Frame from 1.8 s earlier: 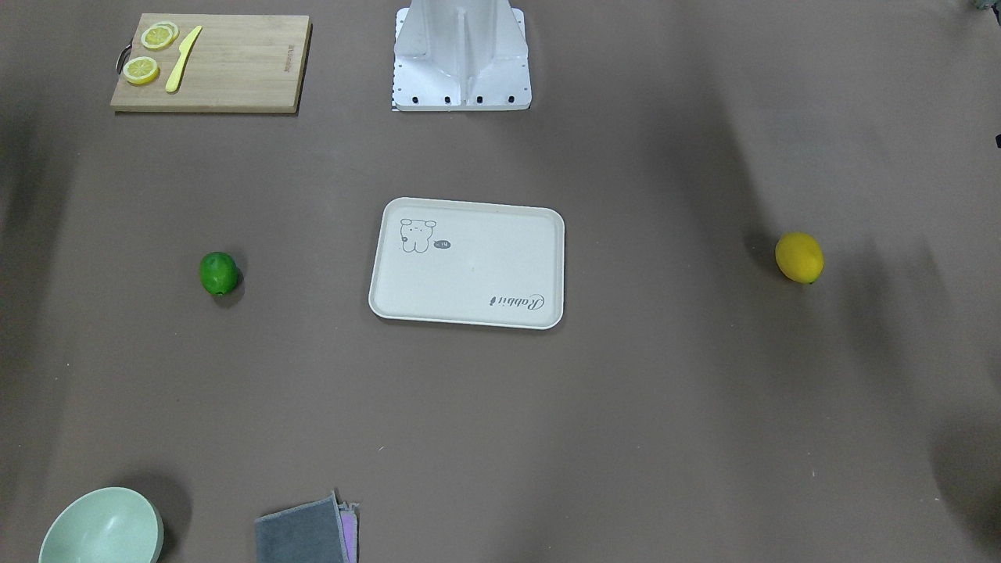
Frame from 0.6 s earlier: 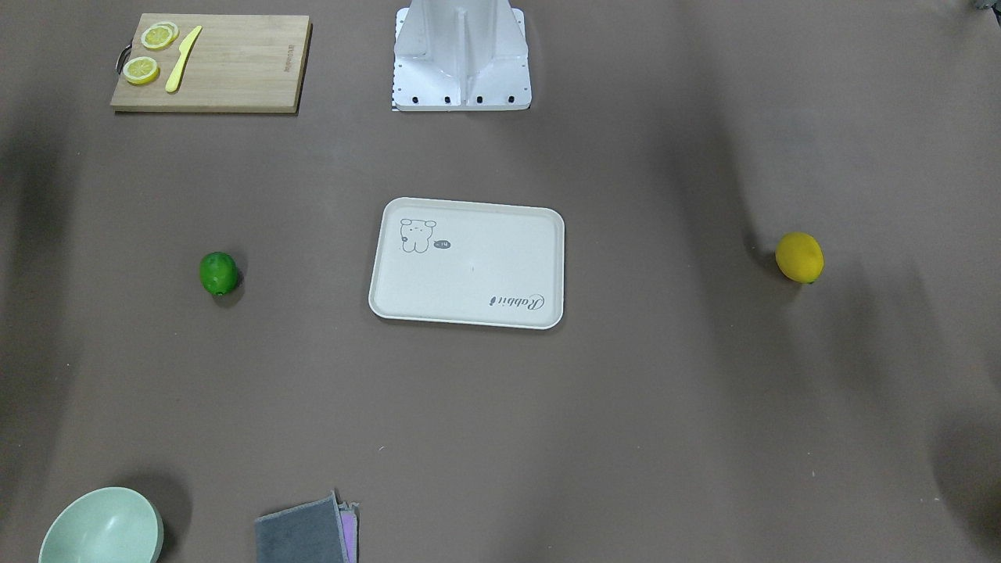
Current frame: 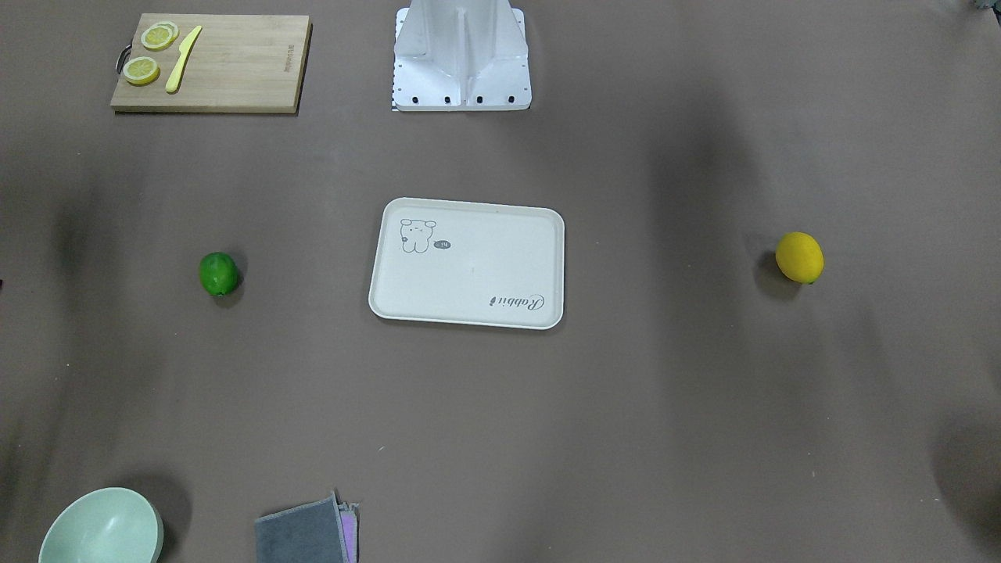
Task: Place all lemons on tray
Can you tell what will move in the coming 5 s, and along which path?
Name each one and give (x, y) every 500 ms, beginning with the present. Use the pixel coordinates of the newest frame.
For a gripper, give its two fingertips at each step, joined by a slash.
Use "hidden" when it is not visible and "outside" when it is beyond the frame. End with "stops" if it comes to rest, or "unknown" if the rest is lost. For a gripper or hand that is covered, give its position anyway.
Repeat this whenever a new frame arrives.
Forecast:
green lime: (219, 274) (219, 274) (219, 274) (221, 273) (226, 273) (230, 272) (270, 275) (325, 279) (381, 283) (403, 284) (403, 283)
yellow lemon: (799, 257) (799, 257) (799, 257) (799, 257) (799, 257) (799, 257) (789, 259) (774, 263) (760, 267) (701, 263) (614, 252)
robot's left gripper: outside/(995, 175) (952, 201)/(897, 203) (858, 247)/(804, 254) (855, 260)/(803, 266) (846, 251)/(798, 258) (823, 248)/(778, 256) (804, 252)/(774, 257) (790, 245)/(760, 250) (769, 255)/(733, 261) (718, 252)/(679, 261) (627, 237)/(589, 248)
robot's right gripper: outside (133, 294)/(66, 298) (214, 284)/(151, 291) (234, 273)/(175, 281) (232, 267)/(181, 275) (238, 264)/(207, 271) (326, 262)/(295, 276) (388, 256)/(363, 278) (398, 254)/(369, 280) (345, 277)/(295, 315) (228, 293)/(177, 333)

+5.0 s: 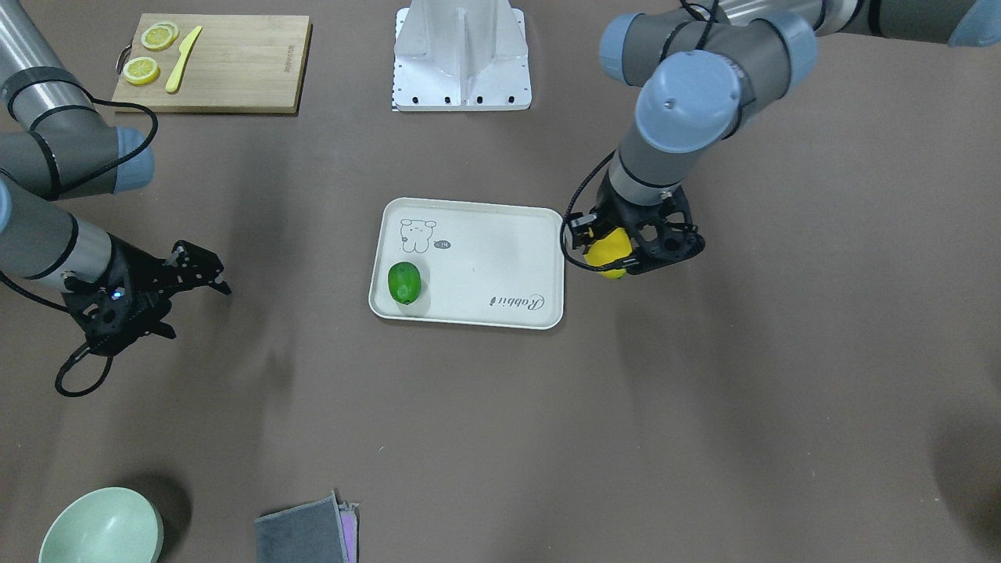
yellow lemon: (608, 252) (577, 260) (545, 269) (519, 275) stops
robot's left gripper: (620, 237)/(583, 248) (547, 236)/(511, 249) (530, 256)/(495, 267) (535, 261)/(494, 274) (554, 259)/(500, 271) (653, 268)/(595, 275) (803, 278)/(743, 281) (942, 285)/(883, 285) outside outside outside
robot's right gripper: (221, 292)/(170, 333) (119, 278)/(67, 316) (14, 288)/outside outside outside outside outside stops

